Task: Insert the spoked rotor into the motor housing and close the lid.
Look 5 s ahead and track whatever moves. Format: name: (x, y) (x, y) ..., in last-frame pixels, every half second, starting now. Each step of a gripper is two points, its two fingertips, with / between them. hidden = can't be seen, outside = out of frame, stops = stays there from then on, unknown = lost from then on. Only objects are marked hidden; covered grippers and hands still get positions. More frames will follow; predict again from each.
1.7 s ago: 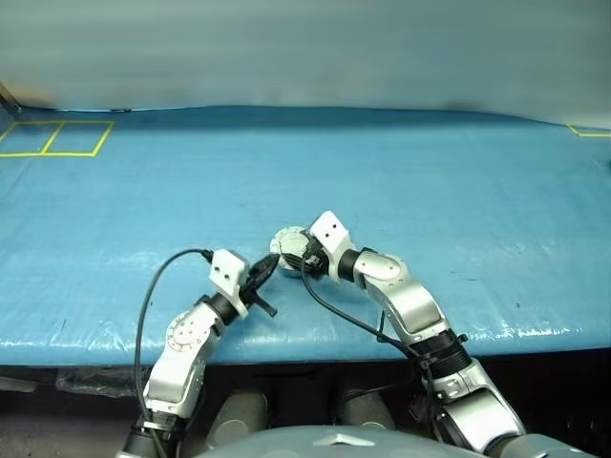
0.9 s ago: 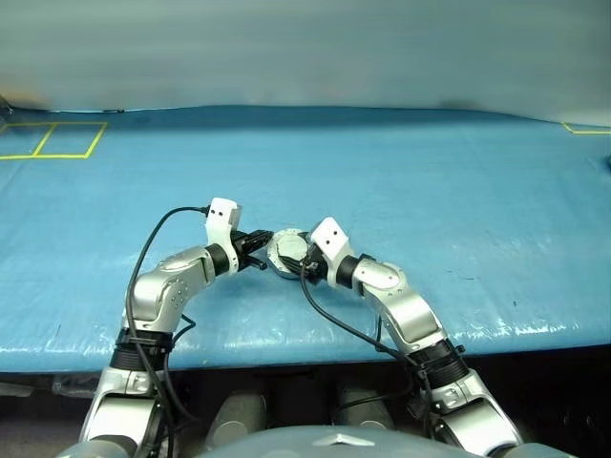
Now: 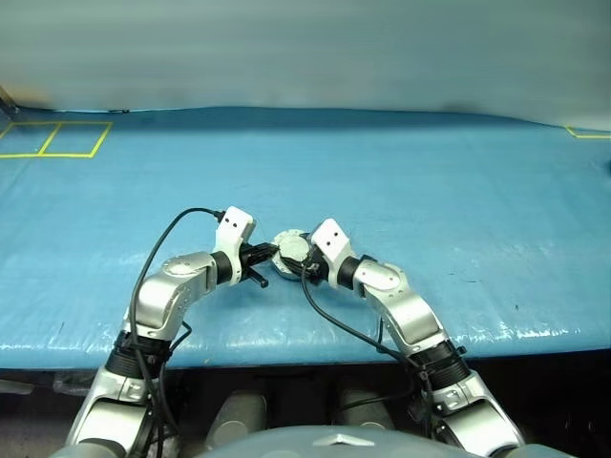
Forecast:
round metal lid: (293, 251) (299, 251) (302, 251) (302, 251) (300, 251) (297, 252) (294, 253) (298, 255) (303, 255) stops
round metal motor housing: (294, 257) (300, 257) (302, 257) (302, 257) (301, 257) (299, 258) (297, 258) (300, 260) (304, 261) stops
right gripper: (281, 257)/(301, 235) (287, 266)/(313, 243) (299, 262)/(322, 250) (316, 251)/(328, 258) (314, 248)/(321, 263) (308, 255)/(315, 268) (302, 262)/(309, 273) (303, 263)/(314, 269) (306, 256)/(327, 249) (309, 249)/(341, 229) (298, 253)/(326, 228)

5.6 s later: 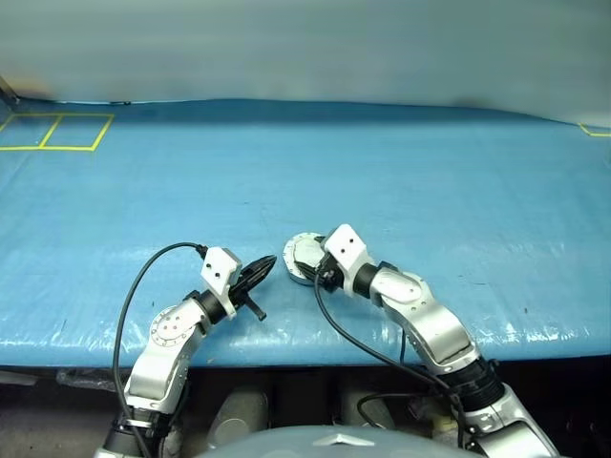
left gripper: (277, 257)/(275, 255) (277, 259)/(275, 257) (276, 255)/(274, 253) (284, 240)/(281, 239) (290, 244)/(287, 243) (294, 246)/(291, 245) (295, 244)/(292, 244) (294, 243)/(291, 243) (293, 242)/(290, 242) (288, 242)/(285, 242) (289, 237)/(285, 239)
right gripper: (294, 261)/(315, 238) (293, 260)/(312, 237) (293, 257)/(312, 233) (292, 257)/(311, 233) (292, 256)/(312, 233) (304, 261)/(330, 237) (321, 256)/(341, 245) (334, 241)/(341, 251) (321, 241)/(326, 260) (314, 253)/(318, 267) (313, 256)/(317, 268)

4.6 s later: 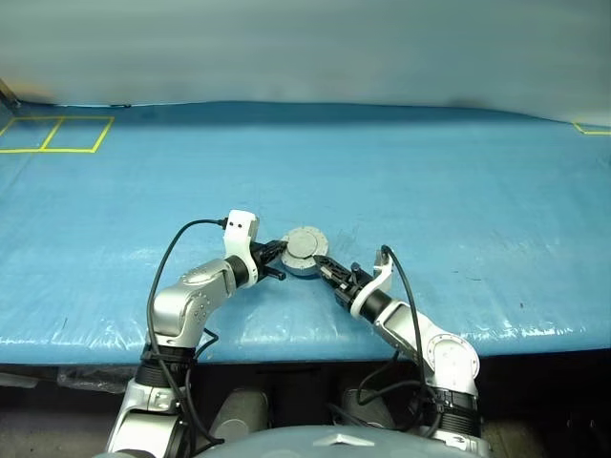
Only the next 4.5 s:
round metal lid: (305, 247) (304, 246) (292, 215) (265, 225) (265, 229) (249, 207) (254, 188) (253, 187) (248, 192) (248, 194)
round metal motor housing: (305, 254) (304, 253) (292, 220) (266, 231) (266, 234) (250, 213) (255, 192) (254, 191) (249, 197) (249, 198)
left gripper: (287, 242)/(284, 242) (289, 236)/(285, 238) (255, 229)/(250, 243) (254, 211)/(254, 248) (266, 214)/(263, 243) (256, 195)/(254, 218) (262, 176)/(257, 195) (259, 189)/(246, 201) (244, 229)/(221, 232) (241, 261)/(207, 252)
right gripper: (313, 256)/(317, 268) (313, 256)/(317, 268) (304, 226)/(307, 239) (279, 236)/(284, 250) (279, 243)/(284, 256) (301, 260)/(335, 250) (310, 262)/(347, 246) (309, 265)/(347, 247) (306, 269)/(342, 253) (305, 273)/(341, 257)

